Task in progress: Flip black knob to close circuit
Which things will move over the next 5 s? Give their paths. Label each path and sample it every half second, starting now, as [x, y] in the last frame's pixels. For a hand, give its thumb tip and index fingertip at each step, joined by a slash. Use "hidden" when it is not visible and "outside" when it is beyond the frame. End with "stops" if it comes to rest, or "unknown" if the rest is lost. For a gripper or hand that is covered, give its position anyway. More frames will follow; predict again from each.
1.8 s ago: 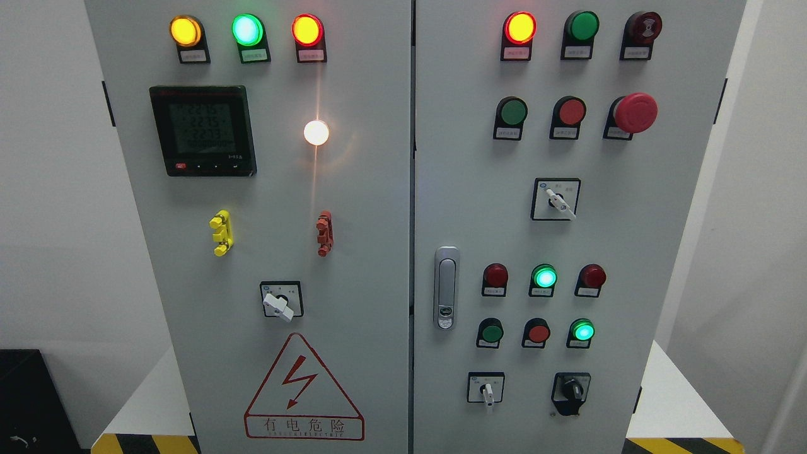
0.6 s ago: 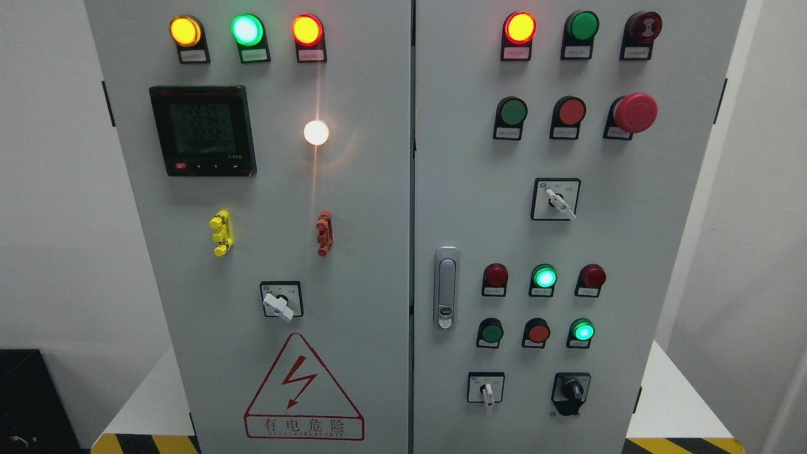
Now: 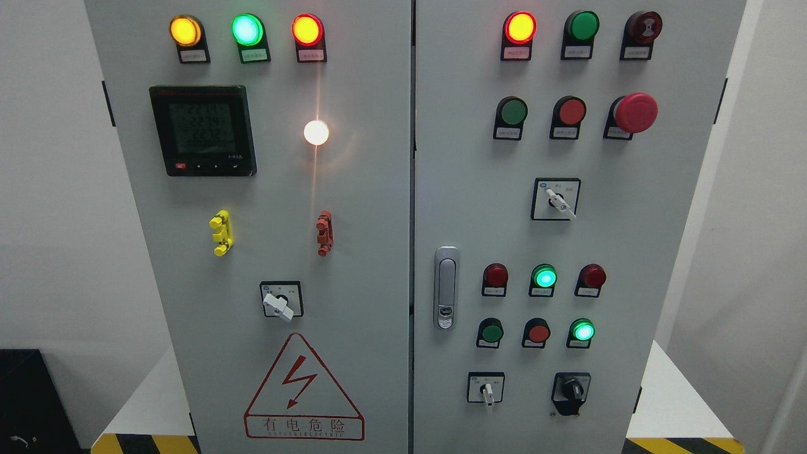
right robot hand: outside outside outside outside outside outside outside [530, 450]/[572, 449] [532, 430]/[579, 429] [537, 419]/[586, 417] [555, 409]/[603, 409]

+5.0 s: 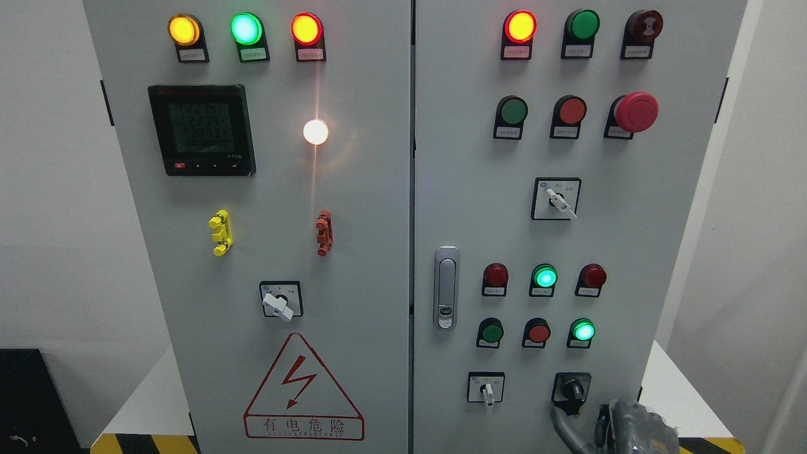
right robot hand: [555, 409]/[603, 409] [559, 409]/[608, 408] [563, 409]/[614, 407] [567, 409]/[618, 407] [571, 409]/[621, 406] [573, 407]/[623, 403] [577, 407]/[626, 402] [577, 406]/[627, 402] [572, 405]/[623, 402] [567, 403]/[619, 401] [562, 405]/[614, 404]

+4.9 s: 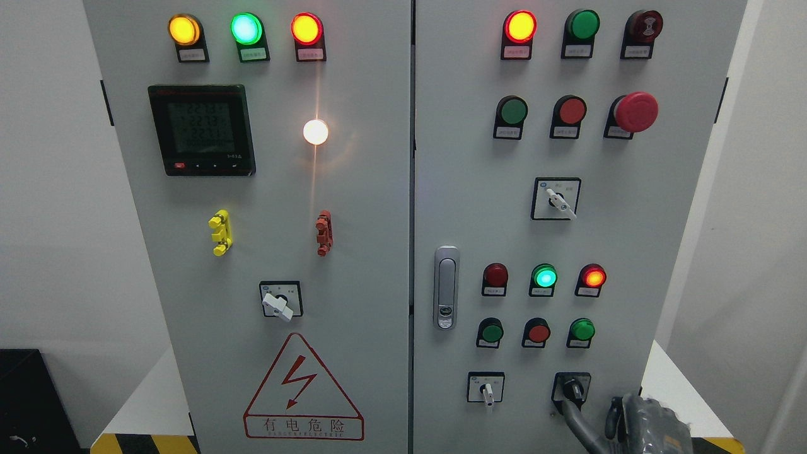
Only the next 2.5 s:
right robot hand: [564, 402]/[615, 401] [557, 416]/[607, 414] [550, 430]/[598, 427] [543, 442]/[589, 439] [536, 449]/[579, 448] [532, 453]/[572, 453]

